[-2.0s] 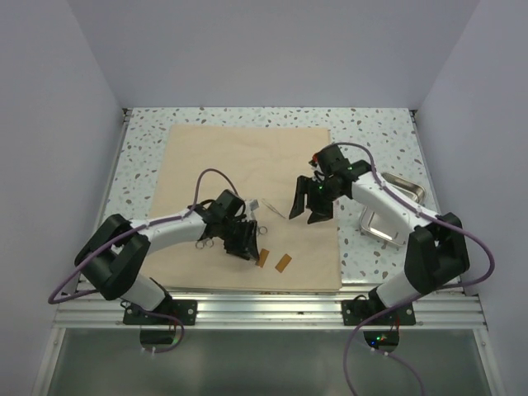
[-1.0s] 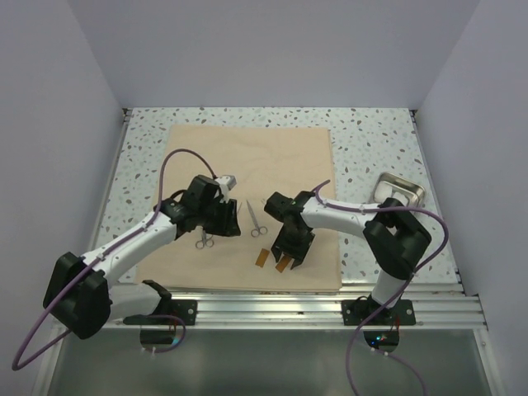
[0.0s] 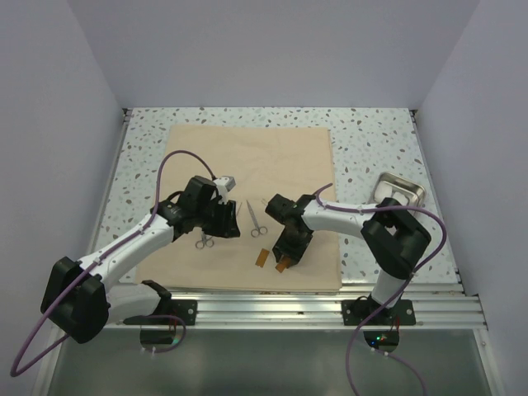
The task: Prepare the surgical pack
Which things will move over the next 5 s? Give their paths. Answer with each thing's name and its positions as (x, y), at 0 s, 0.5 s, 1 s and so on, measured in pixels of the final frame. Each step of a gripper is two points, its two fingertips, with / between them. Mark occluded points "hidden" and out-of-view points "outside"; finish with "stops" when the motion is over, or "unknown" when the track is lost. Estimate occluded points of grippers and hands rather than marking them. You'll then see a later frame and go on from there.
orange bandage strip: (283, 263) (291, 258) (324, 226) (375, 224) (385, 229) (384, 230) hidden hidden hidden hidden hidden
robot's left gripper: (229, 232)/(239, 234) (229, 232)/(239, 234) (229, 233)/(239, 235) (229, 233)/(239, 235) (229, 234)/(239, 236) (227, 232)/(238, 234) (218, 215)/(233, 215) stops
robot's right gripper: (279, 261)/(288, 266) (284, 261)/(289, 264) (307, 232)/(312, 234) (385, 222)/(391, 225) (378, 222)/(391, 228) (334, 201)/(349, 207) (261, 243)/(277, 246) (252, 248)/(263, 251) (255, 254)/(268, 258) stops

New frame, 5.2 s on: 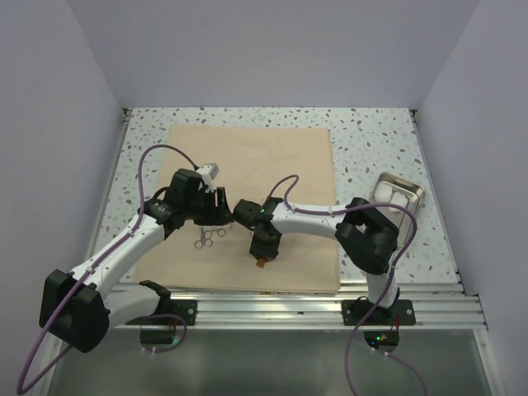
orange bandage strip: (262, 259) (284, 241) (308, 229) (337, 230) (365, 230) (384, 230) (384, 230) (384, 230) (384, 230) hidden hidden
steel tweezers: hidden hidden (273, 208) (273, 208) (273, 208) (273, 208) (273, 208) (274, 209) (275, 210) (279, 208) (286, 204)
robot's left gripper: (219, 218)/(233, 219) (219, 219)/(234, 219) (220, 220)/(234, 220) (221, 216)/(236, 217) (223, 209)/(239, 209) (221, 213)/(237, 212) (222, 216)/(237, 214) (219, 220)/(234, 218) stops
robot's right gripper: (259, 257)/(266, 259) (262, 251)/(269, 252) (338, 209)/(345, 212) (387, 226)/(394, 230) (377, 212)/(400, 222) (332, 189)/(362, 190) (297, 195)/(310, 194) (260, 209)/(272, 202) (263, 211)/(273, 205) (270, 207)/(273, 205) (277, 204)/(277, 204)

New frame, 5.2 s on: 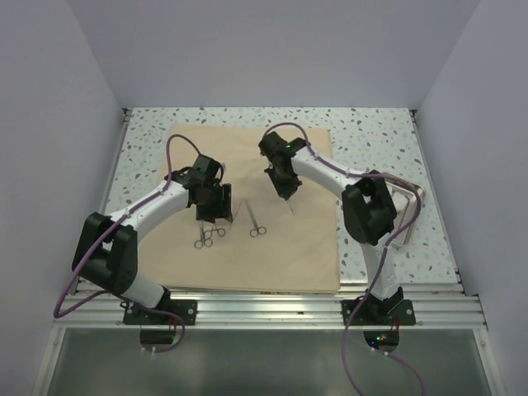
steel tweezers: (289, 203) (358, 198) (374, 214) stops
slim steel tweezers: (235, 215) (235, 215) (235, 215) (235, 215) (240, 215) (260, 208) (273, 210) (318, 204) (373, 215) stops
robot's left gripper: (215, 221)/(231, 220) (228, 215)/(240, 216) (224, 215)/(238, 216) (229, 219)/(237, 220) (242, 217)/(242, 217) (260, 212)/(260, 212) (267, 213)/(267, 213) (228, 206)/(241, 203) (194, 212)/(210, 208) (194, 224)/(205, 221) (196, 226)/(205, 224)
robot's right gripper: (287, 197)/(287, 197) (377, 189)/(377, 189) (378, 217)/(378, 217) (369, 201)/(379, 205) (300, 189)/(312, 197) (267, 192)/(276, 199) (263, 205)/(265, 205) (329, 195)/(330, 196) (379, 216)/(380, 217) (370, 205)/(383, 209) (353, 197)/(366, 200)

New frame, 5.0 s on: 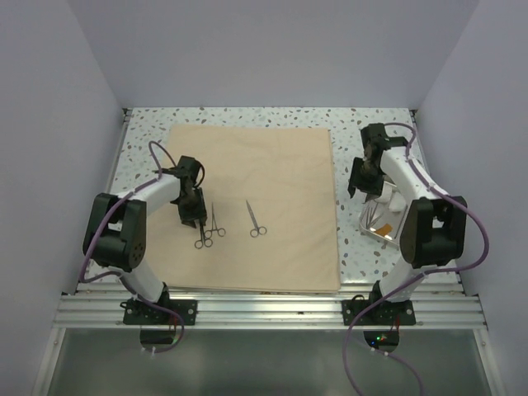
steel surgical scissors: (202, 232) (209, 229) (216, 225) (223, 222) (239, 225) stops
steel ring-handled forceps: (214, 222) (214, 222) (214, 222) (214, 222) (214, 222) (214, 222) (214, 222) (214, 222) (214, 222) (218, 220) (224, 228)
robot's left gripper: (196, 226)/(204, 224) (199, 224)/(200, 224) (207, 208)/(208, 208) (221, 210)/(221, 210) (221, 209)/(226, 206) (222, 215)/(235, 213) (211, 215)/(219, 215) (213, 221)/(218, 221) (214, 221)/(214, 221) (219, 218)/(219, 218) (218, 223)/(222, 222)
robot's right gripper: (353, 197)/(366, 200) (331, 190)/(344, 192) (260, 197)/(273, 200) (226, 210)/(235, 213) (235, 215)/(245, 217) (298, 183)/(315, 186) (298, 195)/(315, 197) (298, 195)/(315, 198) (277, 205)/(293, 208) (241, 200)/(254, 206) (232, 201)/(244, 207)

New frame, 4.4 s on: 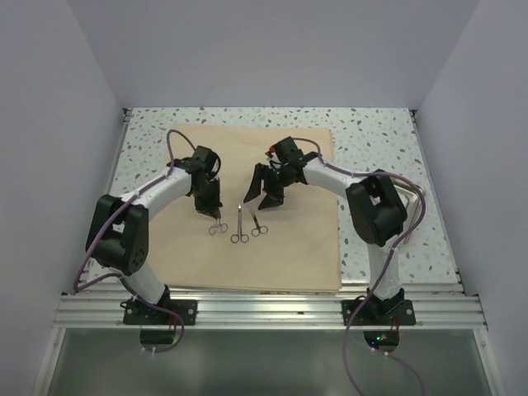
steel ring-handled forceps: (217, 219) (223, 228) (224, 228) (224, 228) (225, 227) (226, 227) (228, 226) (231, 225) (260, 215) (326, 216) (380, 218)
robot's left gripper: (219, 216)/(219, 216) (220, 221)/(221, 221) (219, 224)/(233, 222) (221, 228)/(229, 228) (223, 228)/(226, 228) (227, 227)/(229, 227) (230, 225)/(232, 225) (231, 224)/(233, 224) (218, 215)/(237, 213) (220, 215)/(237, 212) (225, 215)/(242, 213)
robot's right gripper: (245, 201)/(258, 208) (230, 201)/(242, 207) (277, 189)/(290, 195) (278, 190)/(292, 195) (264, 198)/(278, 203) (241, 198)/(254, 205) (229, 208)/(240, 214) (224, 215)/(231, 218) (245, 211)/(245, 211) (386, 183)/(386, 183) (402, 206)/(403, 206)

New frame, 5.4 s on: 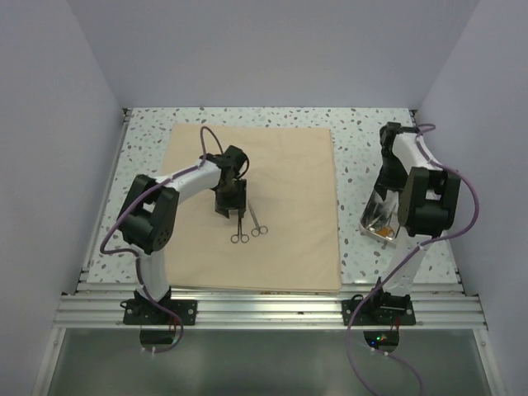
steel surgical scissors: (239, 225) (239, 225) (237, 227) (242, 225) (247, 223) (270, 213) (306, 213) (342, 214) (375, 215) stops
robot's left gripper: (230, 216)/(243, 215) (234, 221)/(241, 221) (237, 221)/(237, 221) (245, 216)/(246, 216) (249, 213)/(250, 213) (233, 207)/(250, 205) (232, 213)/(247, 211) (237, 217)/(253, 214) (246, 209)/(260, 206) (244, 216)/(259, 213) (246, 218)/(254, 216)
robot's right gripper: (385, 199)/(400, 202) (337, 182)/(353, 184) (298, 186)/(314, 191) (259, 192)/(269, 199) (244, 201)/(250, 205) (269, 199)/(269, 199) (397, 183)/(398, 183) (383, 192)/(385, 194) (364, 169)/(378, 176) (340, 184)/(354, 189) (333, 183)/(348, 188)

